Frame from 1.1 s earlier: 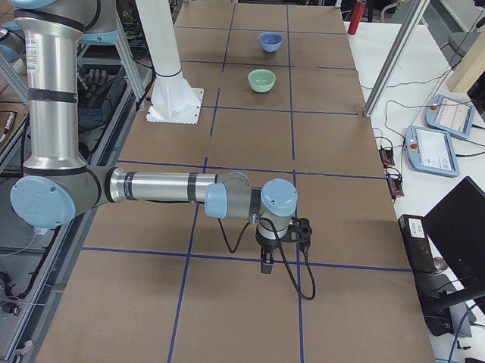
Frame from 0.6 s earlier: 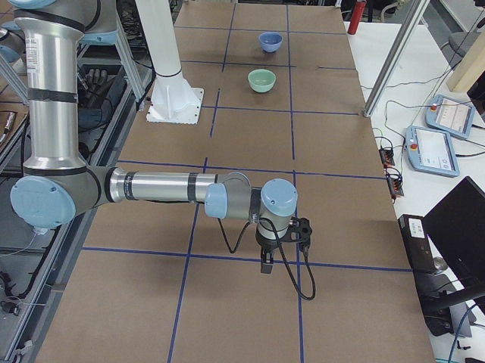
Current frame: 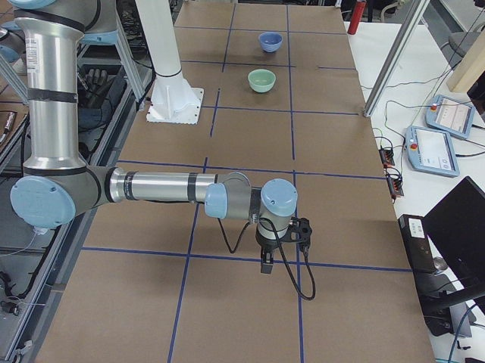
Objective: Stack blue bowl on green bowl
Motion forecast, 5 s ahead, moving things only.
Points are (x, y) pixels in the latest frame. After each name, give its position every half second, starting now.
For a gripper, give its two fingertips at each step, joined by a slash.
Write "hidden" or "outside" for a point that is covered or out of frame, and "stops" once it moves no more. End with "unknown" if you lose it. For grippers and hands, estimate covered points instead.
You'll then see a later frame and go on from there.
blue bowl: (271, 42) (271, 42) (271, 42) (271, 42) (271, 42) (271, 42) (271, 42) (275, 42) (277, 44) (269, 63) (265, 72)
robot's left gripper: outside (270, 7)/(268, 13) (272, 23)/(272, 29) (272, 30)/(272, 36) (271, 35)/(271, 37) (270, 37)/(270, 38) (269, 38)/(269, 38) (268, 35)/(268, 35) (273, 38)/(273, 38) (264, 58)/(264, 58) (258, 67)/(259, 67)

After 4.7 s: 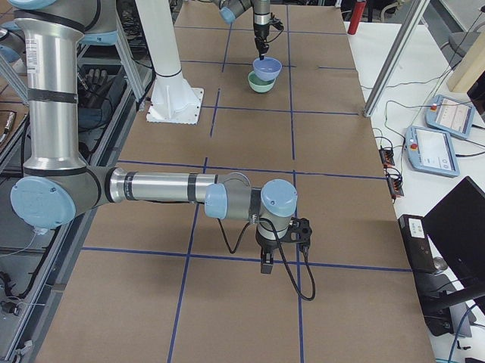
robot's left gripper: (261, 62)/(261, 62) (257, 68)/(258, 68) (256, 69)/(257, 71) (255, 59)/(260, 66) (270, 31)/(272, 38) (272, 3)/(269, 10) outside stops

